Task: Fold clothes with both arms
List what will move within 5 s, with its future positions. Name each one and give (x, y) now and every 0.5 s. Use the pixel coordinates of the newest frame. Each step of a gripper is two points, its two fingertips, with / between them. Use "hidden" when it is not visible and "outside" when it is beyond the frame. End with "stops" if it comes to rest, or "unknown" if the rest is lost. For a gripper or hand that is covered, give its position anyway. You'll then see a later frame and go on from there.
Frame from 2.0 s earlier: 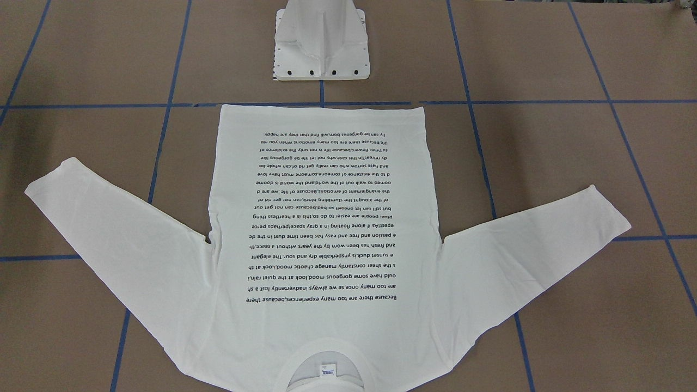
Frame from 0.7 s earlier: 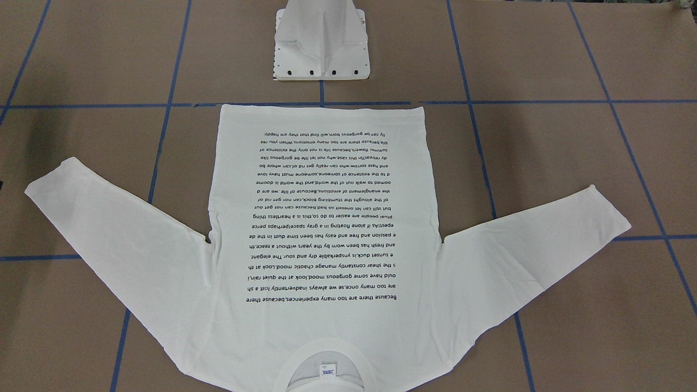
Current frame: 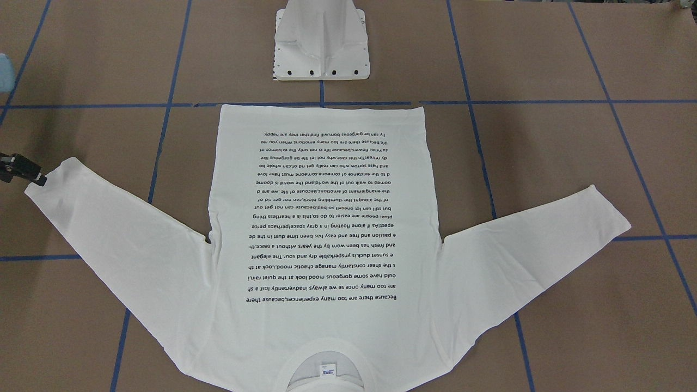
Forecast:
white long-sleeved shirt: (319, 259) (319, 259) (319, 259) (320, 259) (321, 259) (322, 259) (331, 260) (342, 261) (352, 262) stops
robot's left gripper: outside outside outside outside outside outside outside outside outside outside outside/(693, 168)
robot's right gripper: (44, 182)/(13, 179) (45, 184)/(15, 179) (45, 187)/(19, 181) (45, 190)/(28, 185) (44, 185)/(43, 185) (66, 179)/(66, 179) (164, 197)/(164, 197) (327, 247)/(327, 247) (418, 243)/(418, 243) (438, 231)/(438, 230) (452, 234)/(441, 230)

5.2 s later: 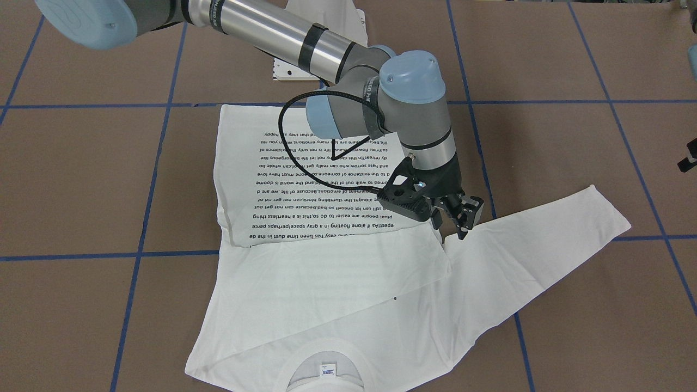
robot's left gripper: outside/(682, 170) (678, 196)/(644, 192) (656, 215)/(628, 212) (635, 220)/(610, 217) (635, 220)/(611, 217) (633, 221)/(616, 219) (629, 221)/(619, 220) (622, 221)/(622, 221) (625, 228)/(624, 228) (646, 233)/(620, 230) (636, 226)/(614, 223)
robot's right gripper: (462, 236)/(439, 227) (472, 241)/(429, 224) (429, 242)/(391, 225) (423, 244)/(385, 226) (420, 245)/(383, 227) (420, 244)/(383, 226) (420, 245)/(383, 226) stops

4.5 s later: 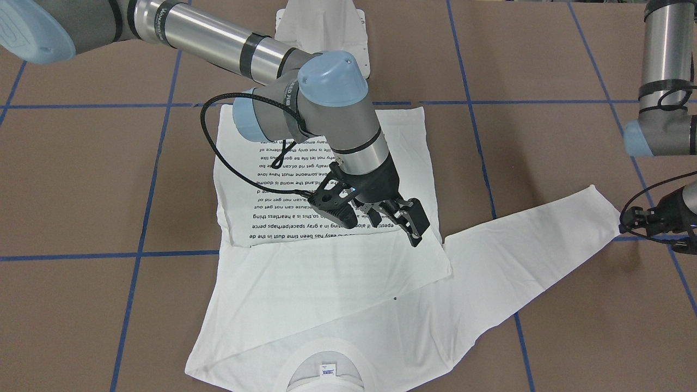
white long-sleeved shirt: (353, 262) (353, 262) (353, 262) (353, 262) (351, 263) (348, 263) (346, 263) (338, 262) (331, 261) (323, 259) (323, 259)
robot's left gripper: (646, 233)/(620, 230) (638, 227)/(615, 224) (633, 223)/(612, 220) (631, 223)/(612, 220) (617, 221)/(616, 221) (589, 214)/(588, 214) (528, 200)/(528, 200) (395, 198)/(395, 197) (265, 195)/(265, 195) (228, 192)/(227, 192) (238, 198)/(216, 196)
robot's right gripper: (416, 243)/(379, 225) (415, 242)/(379, 224) (415, 242)/(378, 224) (415, 242)/(378, 224) (415, 242)/(378, 224) (376, 234)/(342, 217) (265, 246)/(234, 230) (158, 245)/(127, 233) (120, 237)/(91, 226) (105, 234)/(77, 222) (109, 235)/(81, 222)

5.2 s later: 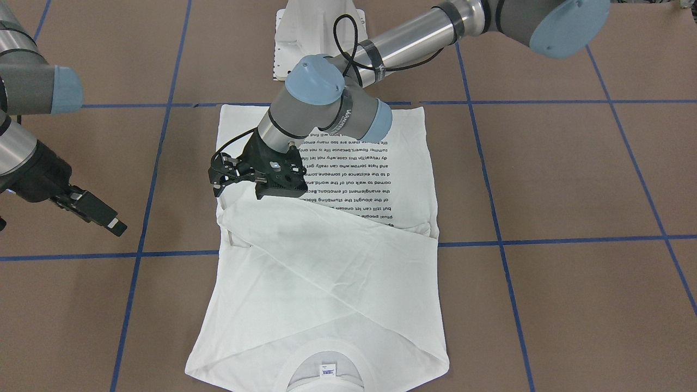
robot's left gripper: (252, 198)/(215, 195) (348, 194)/(315, 188) (419, 180)/(386, 173) (435, 175)/(400, 168) (436, 173)/(401, 166) (436, 173)/(401, 166) (436, 173)/(402, 166) (448, 158)/(417, 155) (448, 130)/(419, 133) (431, 114)/(405, 118) (427, 113)/(405, 116)
robot's right gripper: (122, 231)/(94, 219) (202, 169)/(175, 159) (239, 119)/(213, 107) (242, 108)/(217, 95) (239, 109)/(217, 98) (234, 111)/(220, 103) (229, 107)/(226, 106) (226, 103)/(226, 102) stops

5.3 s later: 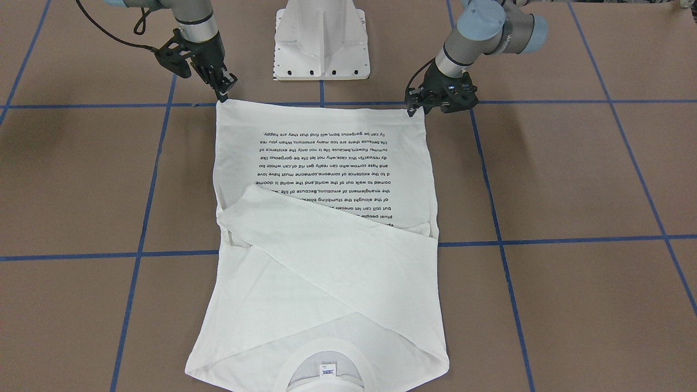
white long-sleeved shirt: (323, 258) (323, 242) (322, 227) (321, 211) (322, 216) (323, 223) (324, 237) (325, 252) (326, 264) stops
robot's left gripper: (424, 112)/(407, 115) (416, 111)/(415, 112) (408, 88)/(407, 88) (398, 57)/(397, 57) (397, 57)/(396, 57) (416, 115)/(415, 114) (432, 190)/(431, 190) (447, 256)/(445, 257) (452, 290)/(450, 291) (457, 292)/(442, 295) (461, 293)/(440, 296)
robot's right gripper: (224, 100)/(223, 100) (224, 100)/(223, 100) (217, 87)/(217, 87) (215, 62)/(215, 62) (212, 62)/(211, 62) (199, 118)/(199, 117) (190, 202)/(189, 201) (189, 270)/(189, 270) (193, 300)/(192, 300) (207, 305)/(194, 297) (211, 262)/(191, 249)

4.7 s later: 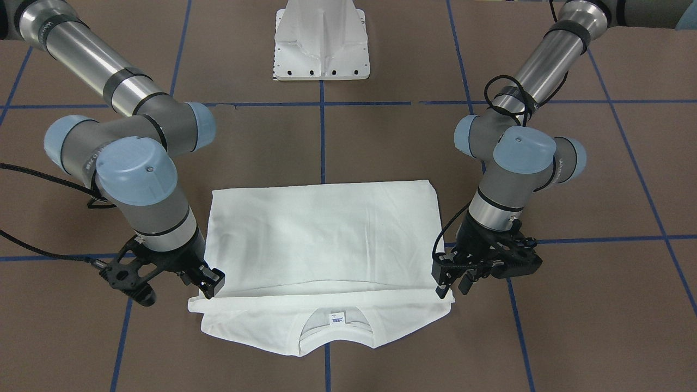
white long-sleeved shirt: (326, 264) (326, 264) (326, 264) (326, 264) (324, 261) (308, 241) (272, 177) (267, 169) stops
robot's left gripper: (461, 293)/(439, 296) (463, 293)/(441, 296) (465, 292)/(443, 295) (466, 293)/(444, 295) (470, 291)/(448, 295) (467, 288)/(445, 290) (436, 219)/(417, 218) (399, 146)/(380, 147) (383, 128)/(361, 133) (382, 136)/(363, 142) (383, 143)/(366, 148)
robot's right gripper: (213, 296)/(192, 283) (209, 227)/(191, 212) (218, 201)/(201, 185) (228, 200)/(212, 185) (228, 193)/(223, 189) (224, 152)/(223, 152) (226, 68)/(225, 67) (236, 57)/(217, 42) (216, 121)/(190, 101) (204, 154)/(177, 135) (204, 159)/(177, 139)

